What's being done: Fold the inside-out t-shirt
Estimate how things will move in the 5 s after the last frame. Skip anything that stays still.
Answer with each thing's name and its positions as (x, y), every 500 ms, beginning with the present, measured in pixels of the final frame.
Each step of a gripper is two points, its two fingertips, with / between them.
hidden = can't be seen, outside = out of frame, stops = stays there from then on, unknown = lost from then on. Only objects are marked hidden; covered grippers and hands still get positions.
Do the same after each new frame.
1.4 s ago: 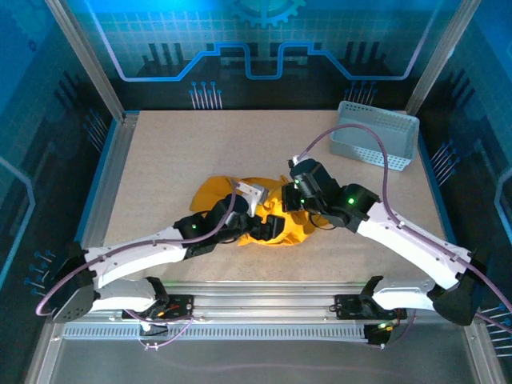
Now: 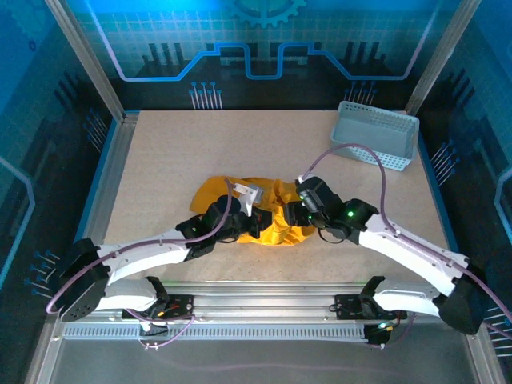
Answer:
robot's left gripper: (273, 213)/(273, 213) (269, 220)/(270, 220) (272, 224)/(272, 224) (274, 225)/(274, 225) (274, 226)/(274, 226) (273, 224)/(274, 225) (273, 226)/(273, 226) (272, 226)/(273, 226) (272, 214)/(272, 214) (270, 218)/(270, 218) (268, 220)/(268, 220)
robot's right gripper: (289, 210)/(306, 206) (326, 201)/(335, 202) (295, 215)/(306, 212) (282, 216)/(291, 212) (287, 196)/(298, 193) (286, 225)/(294, 222) (278, 217)/(286, 214) (283, 212)/(284, 211) (300, 202)/(300, 202) (292, 217)/(300, 213) (289, 233)/(299, 229)

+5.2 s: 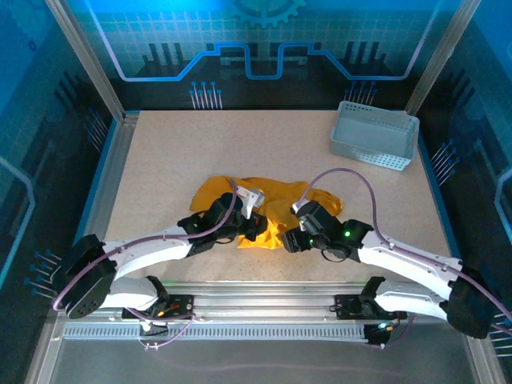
robot's left gripper: (268, 220)/(268, 220) (269, 221)/(269, 221) (268, 221)/(269, 221) (268, 221)/(269, 221) (268, 221)/(269, 221) (268, 221)/(269, 221) (268, 221)/(269, 221) (268, 221)/(269, 221) (268, 221)/(269, 221) (267, 215)/(272, 218) (240, 221)/(258, 225)
robot's right gripper: (287, 237)/(304, 229) (287, 193)/(307, 188) (301, 207)/(316, 204) (287, 240)/(297, 239) (277, 239)/(286, 235) (271, 237)/(279, 232) (272, 237)/(281, 232) (273, 241)/(283, 232) (277, 237)/(279, 235) (297, 224)/(297, 223) (358, 221)/(359, 221)

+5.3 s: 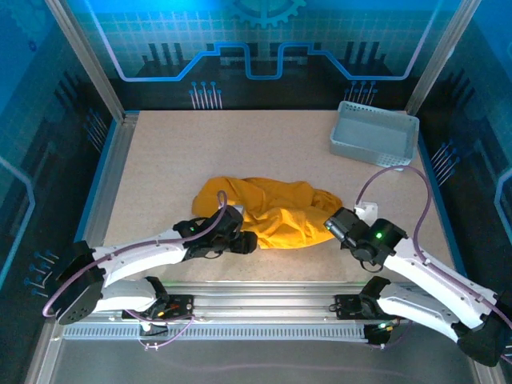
orange t-shirt: (267, 212) (273, 211) (277, 198) (275, 181) (270, 189) (264, 197) (265, 199) (268, 199) stops
robot's left gripper: (234, 238)/(253, 240) (186, 213)/(210, 204) (211, 209)/(214, 208) (161, 130)/(161, 130) (266, 221)/(275, 223) (222, 207)/(242, 203) (222, 216)/(238, 212) (229, 196)/(245, 192) (240, 223)/(256, 221) (250, 226)/(252, 225) (247, 230)/(247, 229)
robot's right gripper: (361, 234)/(361, 234) (370, 221)/(371, 221) (371, 207)/(371, 207) (391, 149)/(391, 150) (355, 188)/(370, 193) (298, 208)/(320, 209) (264, 222)/(285, 218) (297, 237)/(315, 233) (274, 219)/(291, 214) (275, 220)/(281, 218) (264, 225)/(274, 221)

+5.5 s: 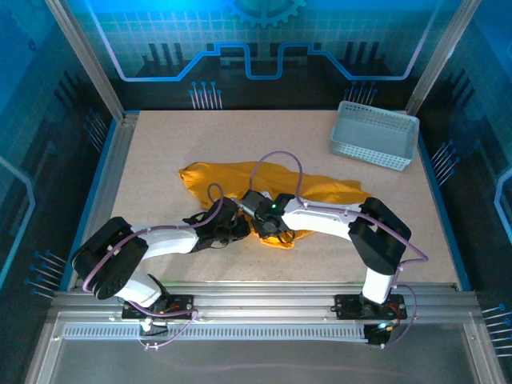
robot's left gripper: (248, 229)/(248, 229) (244, 233)/(244, 232) (242, 232)/(248, 231) (246, 221)/(257, 220) (246, 224)/(253, 223) (248, 226)/(256, 225) (248, 228)/(256, 227) (247, 219)/(258, 217) (240, 201)/(250, 198) (263, 210)/(278, 213) (263, 227)/(275, 230)
robot's right gripper: (266, 227)/(272, 224) (278, 216)/(278, 216) (294, 238)/(297, 237) (274, 222)/(281, 220) (267, 232)/(274, 230) (266, 213)/(274, 211) (269, 219)/(276, 216) (272, 223)/(272, 222) (285, 223)/(286, 223) (298, 223)/(298, 223) (305, 244)/(305, 244)

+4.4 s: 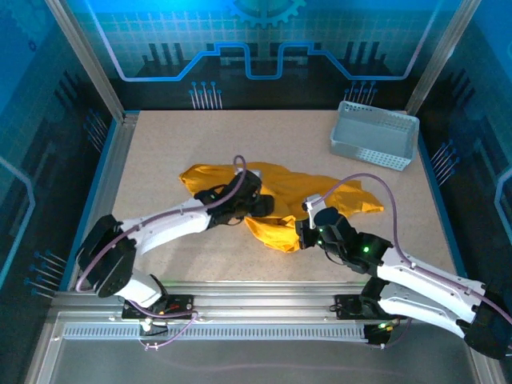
robot's left gripper: (253, 202)/(269, 203) (262, 226)/(275, 230) (266, 222)/(266, 222) (265, 212)/(266, 212) (266, 214)/(266, 214) (258, 210)/(258, 210) (265, 220)/(265, 220) (266, 222)/(267, 222) (264, 222)/(268, 222) (217, 203)/(235, 199) (181, 207)/(199, 199)
robot's right gripper: (297, 221)/(298, 221) (305, 241)/(305, 241) (306, 249)/(306, 249) (290, 231)/(301, 226) (284, 238)/(294, 233) (294, 233)/(295, 232) (306, 245)/(313, 244) (287, 242)/(297, 236) (290, 232)/(291, 232) (324, 220)/(324, 220) (335, 226)/(336, 226)

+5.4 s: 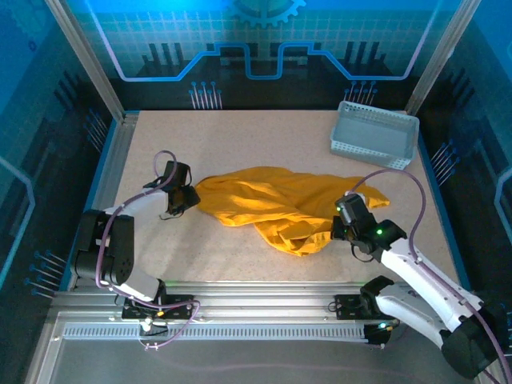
orange t-shirt: (291, 204) (291, 204) (291, 204) (291, 204) (288, 203) (271, 201) (265, 201) (265, 202) (266, 202) (265, 199) (265, 197)
robot's left gripper: (181, 205)/(192, 199) (184, 206)/(189, 203) (186, 207)/(192, 204) (186, 206)/(188, 205) (180, 179)/(180, 179) (156, 155)/(156, 155) (173, 181)/(173, 181) (174, 185)/(174, 185) (174, 187)/(174, 187) (168, 182)/(168, 182) (159, 170)/(160, 169)
robot's right gripper: (341, 223)/(342, 223) (339, 222)/(339, 222) (338, 222)/(338, 222) (338, 221)/(338, 221) (349, 211)/(350, 211) (354, 165)/(354, 165) (319, 171)/(332, 172) (322, 183)/(336, 183) (326, 186)/(330, 186) (346, 164)/(347, 164) (354, 163)/(354, 163)

